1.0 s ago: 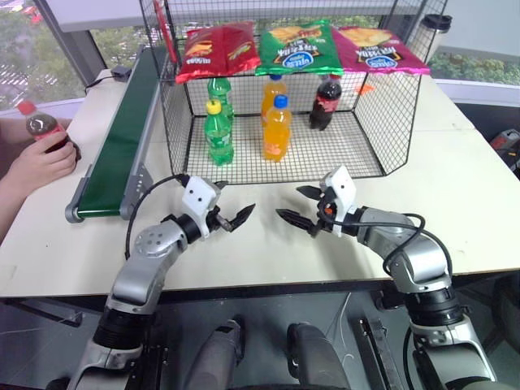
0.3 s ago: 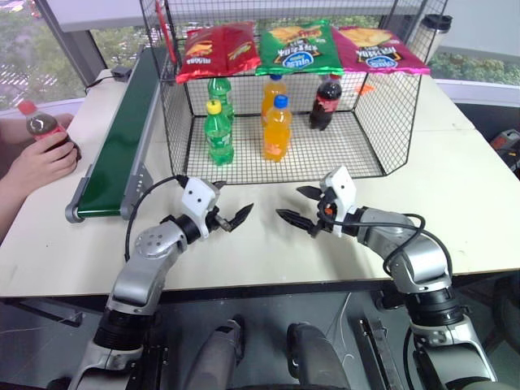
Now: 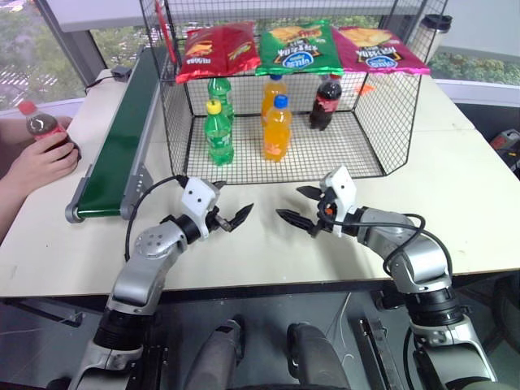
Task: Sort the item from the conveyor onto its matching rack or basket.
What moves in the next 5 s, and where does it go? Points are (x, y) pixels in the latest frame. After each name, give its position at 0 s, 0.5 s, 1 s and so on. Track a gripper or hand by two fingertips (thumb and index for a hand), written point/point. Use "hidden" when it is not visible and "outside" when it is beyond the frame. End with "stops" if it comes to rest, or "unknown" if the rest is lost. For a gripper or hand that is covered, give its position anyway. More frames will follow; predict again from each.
cola bottle with red cap: (51, 135) (50, 132) (132, 50) (133, 63) (122, 83) (112, 108) (100, 136) (92, 152) (97, 146) (231, 163) (269, 184)
left gripper: (227, 182)/(253, 203) (223, 180)/(252, 201) (173, 162)/(209, 167) (130, 159)/(170, 157) (98, 165)/(139, 161) (67, 177)/(112, 171) (71, 179)/(115, 175) (71, 177)/(120, 170) (84, 161)/(136, 153) (219, 165)/(256, 184) (258, 184)/(291, 206)
right gripper: (275, 210)/(296, 188) (275, 210)/(295, 188) (261, 198)/(281, 172) (257, 203)/(273, 173) (254, 210)/(268, 178) (243, 219)/(255, 179) (245, 213)/(258, 175) (249, 211)/(263, 175) (255, 206)/(269, 171) (266, 182)/(285, 153) (265, 175)/(287, 147)
hand on the right: (45, 134)/(67, 134) (47, 133)/(69, 132) (128, 44)/(149, 48) (91, 29)/(111, 38) outside outside outside outside outside outside outside

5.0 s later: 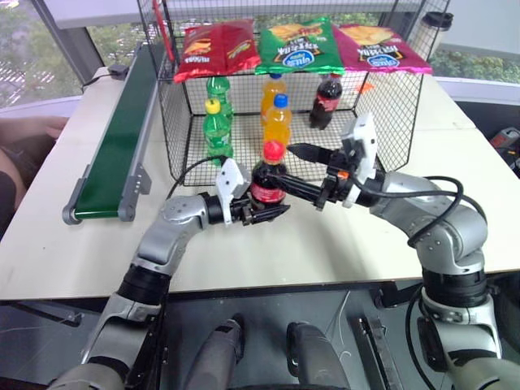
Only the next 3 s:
cola bottle with red cap: (269, 184) (288, 191) (287, 184) (291, 171) (306, 164) (333, 142) (339, 134)
left gripper: (258, 184)/(291, 206) (276, 191)/(309, 215) (275, 183)/(308, 205) (273, 168)/(299, 196) (262, 160)/(287, 187) (254, 160)/(283, 182) (253, 160)/(282, 181)
right gripper: (265, 175)/(287, 147) (267, 168)/(279, 150) (269, 158)/(278, 142) (274, 145)/(285, 134) (292, 133)/(307, 127) (328, 110)/(342, 104) (335, 102)/(351, 97)

